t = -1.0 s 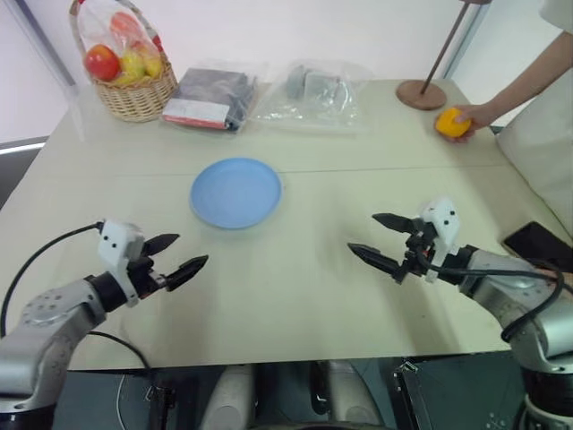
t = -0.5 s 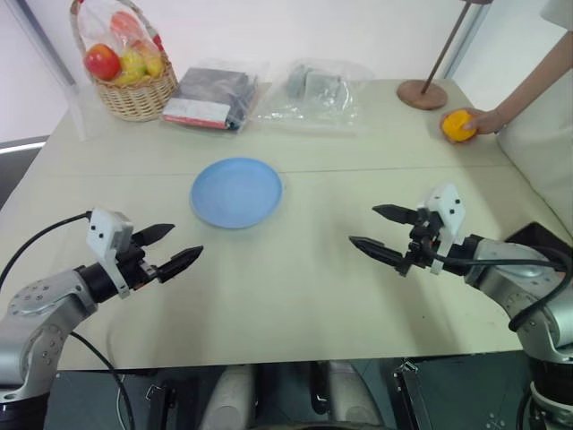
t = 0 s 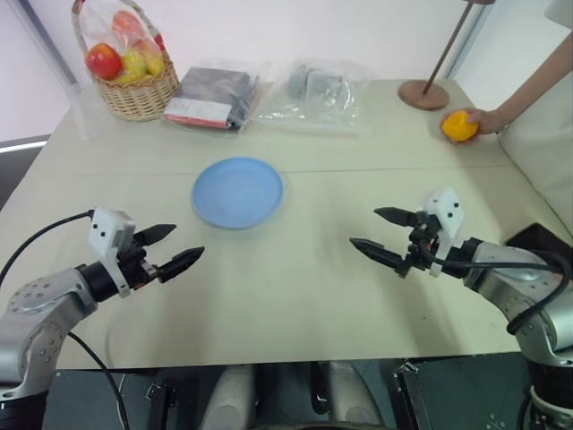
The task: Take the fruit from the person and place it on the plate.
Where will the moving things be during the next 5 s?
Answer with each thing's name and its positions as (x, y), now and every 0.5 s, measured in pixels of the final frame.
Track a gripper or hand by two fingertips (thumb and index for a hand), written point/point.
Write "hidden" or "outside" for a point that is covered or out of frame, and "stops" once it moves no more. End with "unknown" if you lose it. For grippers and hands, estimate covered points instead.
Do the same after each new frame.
yellow bell pepper: (459, 126) (400, 139) (345, 152) (343, 154) (338, 151) (340, 155) (335, 155) (329, 154) (280, 163) (225, 193) (227, 198)
black smartphone: (543, 251) (543, 251) (544, 251) (545, 251) (541, 247) (541, 246) (540, 246) (539, 245) (538, 244) (563, 186) hidden
left gripper: (176, 226)/(205, 248) (183, 221)/(211, 244) (189, 217)/(216, 239) (193, 214)/(220, 237) (192, 214)/(220, 237) (193, 216)/(221, 238) (193, 217)/(221, 239) (192, 218)/(220, 240) (172, 216)/(201, 238) (161, 215)/(193, 236) (154, 214)/(188, 236)
right gripper: (373, 211)/(349, 239) (373, 208)/(348, 235) (372, 204)/(346, 228) (354, 179)/(321, 186) (368, 171)/(331, 171) (357, 157)/(321, 158) (350, 153)/(321, 158) (344, 150)/(321, 159) (288, 160)/(272, 170) (233, 187)/(218, 201) (234, 191)/(218, 207)
hand on the left: (467, 121)/(443, 118) (406, 129)/(383, 134) (348, 136)/(326, 148) (346, 141)/(323, 152) (342, 137)/(316, 148) (346, 142)/(317, 152) (339, 139)/(312, 156) (332, 135)/(306, 160) (447, 119)/(433, 118) (461, 133)/(450, 131) (462, 125)/(455, 133)
hand on the right: outside outside (539, 277)/(555, 282) (530, 273)/(546, 280) (517, 270)/(538, 273) (512, 268)/(536, 272) (509, 266)/(535, 271) (508, 265)/(534, 271) (508, 265)/(534, 271) (569, 218)/(571, 202) outside

